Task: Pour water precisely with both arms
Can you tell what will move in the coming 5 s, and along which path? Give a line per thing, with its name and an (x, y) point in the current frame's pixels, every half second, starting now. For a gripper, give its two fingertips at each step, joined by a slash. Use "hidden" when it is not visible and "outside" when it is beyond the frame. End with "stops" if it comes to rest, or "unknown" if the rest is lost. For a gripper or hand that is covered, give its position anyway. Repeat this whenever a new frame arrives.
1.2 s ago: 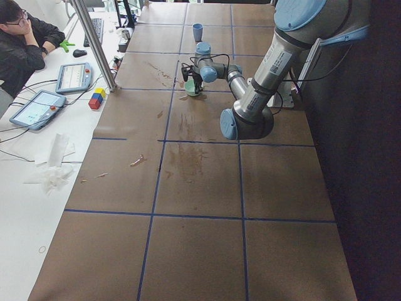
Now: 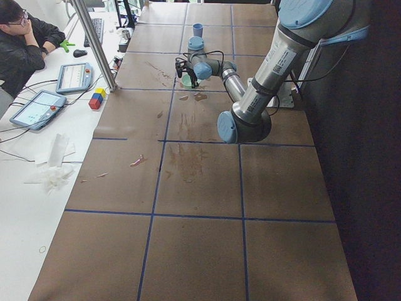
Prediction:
light green bowl: (190, 81) (182, 94) (182, 117) (185, 144) (187, 162) hidden hidden hidden hidden hidden (190, 169)
robot's left gripper: (194, 89)/(193, 88) (185, 98)/(185, 98) (179, 122)/(179, 121) (179, 151)/(179, 151) (184, 173)/(184, 173) (181, 176)/(181, 176) (185, 175)/(185, 174) (187, 176)/(187, 176) (186, 178)/(187, 169) (183, 183)/(187, 166) (174, 188)/(181, 170)

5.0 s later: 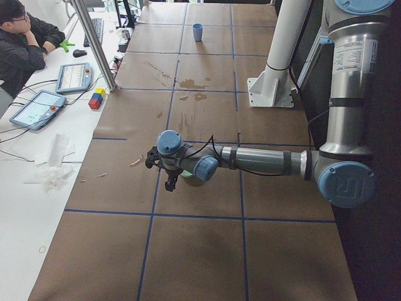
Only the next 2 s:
robot's left gripper: (174, 188)/(181, 170) (177, 197)/(184, 176) (186, 207)/(191, 185) (189, 210)/(193, 188) (192, 211)/(195, 189)

